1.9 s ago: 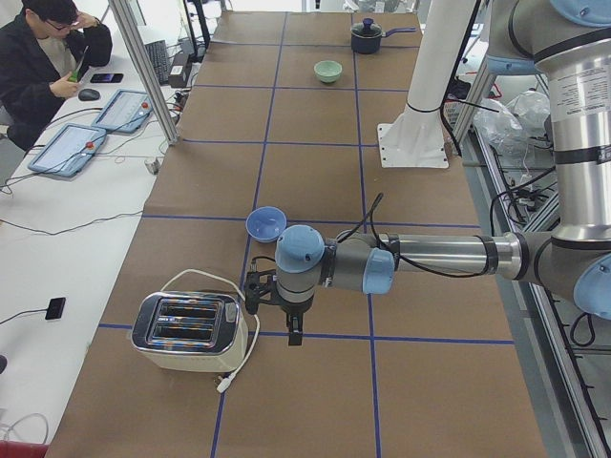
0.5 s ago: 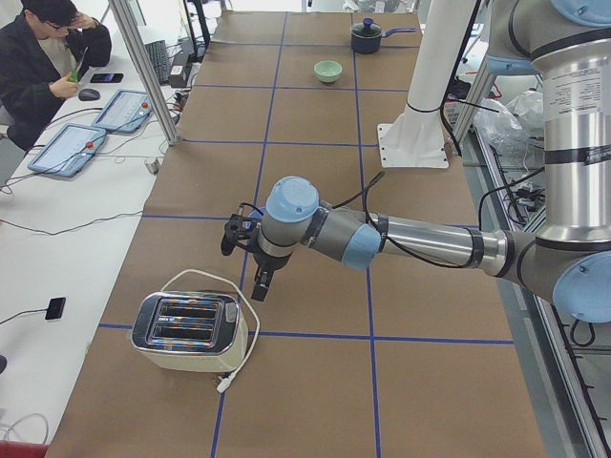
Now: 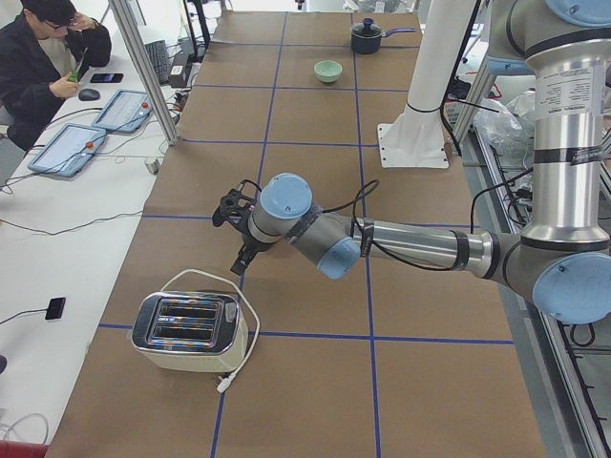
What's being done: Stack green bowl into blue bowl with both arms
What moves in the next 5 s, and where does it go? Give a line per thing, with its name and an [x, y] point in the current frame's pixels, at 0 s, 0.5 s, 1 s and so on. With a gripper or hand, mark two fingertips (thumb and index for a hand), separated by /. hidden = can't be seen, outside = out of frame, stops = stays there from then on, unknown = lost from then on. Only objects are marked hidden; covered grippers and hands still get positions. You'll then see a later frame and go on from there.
blue bowl: hidden hidden [266, 224] [266, 224] [267, 219] [270, 195] [273, 171] [279, 149] [295, 134] stops
robot's left gripper: [238, 264]/[257, 236] [248, 245]/[266, 221] [255, 255]/[265, 231] [254, 248]/[262, 227] [255, 244]/[259, 232] [257, 236]/[257, 234] [261, 204]/[261, 203] [280, 158]/[281, 158] [295, 145]/[295, 144] stops
robot's right gripper: [298, 14]/[295, 6] [295, 23]/[292, 16] stops

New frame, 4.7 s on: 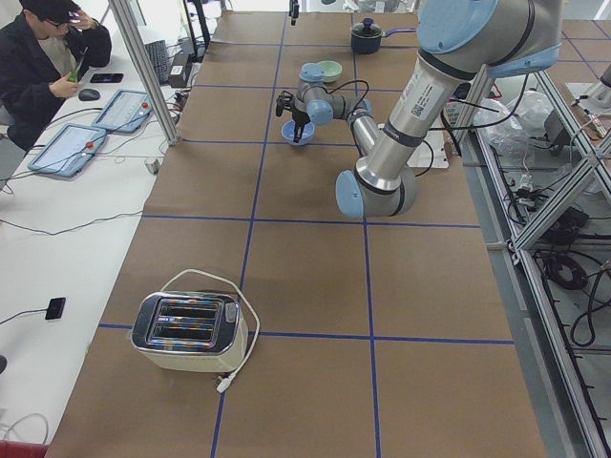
robot's left gripper: [296, 143]/[296, 142] [297, 144]/[297, 143] [290, 145]/[293, 131] [268, 164]/[277, 147] [232, 219]/[249, 198] [226, 299]/[245, 269] [238, 322]/[256, 289] [239, 323]/[257, 290] [244, 327]/[261, 293] stops
robot's right gripper: [294, 27]/[292, 18] [294, 27]/[292, 18] [293, 26]/[290, 18] [291, 30]/[291, 23] [300, 42]/[301, 35] [315, 47]/[315, 39] [319, 57]/[318, 49] [322, 67]/[321, 60] [326, 66]/[325, 63] [327, 66]/[327, 66] [323, 60]/[323, 60]

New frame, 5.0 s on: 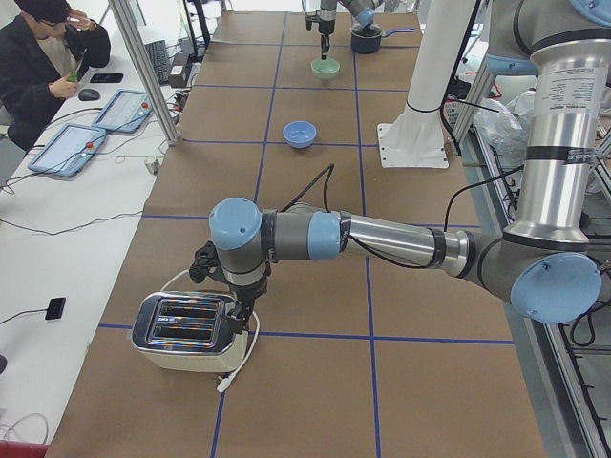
green bowl: [326, 69] [313, 79] [300, 90] [296, 102] [299, 116] [301, 128] stops
hand on the right: [69, 25]/[67, 15] [70, 24]/[67, 14] [71, 22]/[68, 13] [72, 23]/[70, 13] [72, 24]/[73, 15] [73, 26]/[76, 16] [73, 26]/[76, 16] [80, 35]/[86, 28] [95, 54]/[105, 53] [110, 72]/[122, 77] [110, 73]/[123, 78]
robot's left gripper: [245, 327]/[262, 294] [248, 329]/[263, 294] [259, 329]/[269, 294] [262, 330]/[271, 294] stops
robot's right gripper: [323, 60]/[323, 60] [306, 65]/[306, 65] [298, 82]/[299, 81] [302, 107]/[303, 107] [305, 116]/[305, 115] [306, 119]/[306, 118] [306, 120]/[306, 119] [305, 120]/[306, 120] [305, 121]/[305, 120] [299, 119]/[302, 115] [275, 89]/[280, 79]

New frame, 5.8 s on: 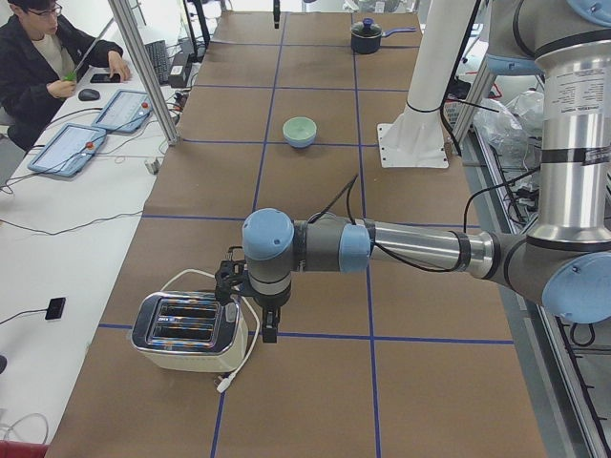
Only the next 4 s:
robot's right gripper: [283, 25]/[283, 16] [309, 7]/outside [315, 6]/outside stops

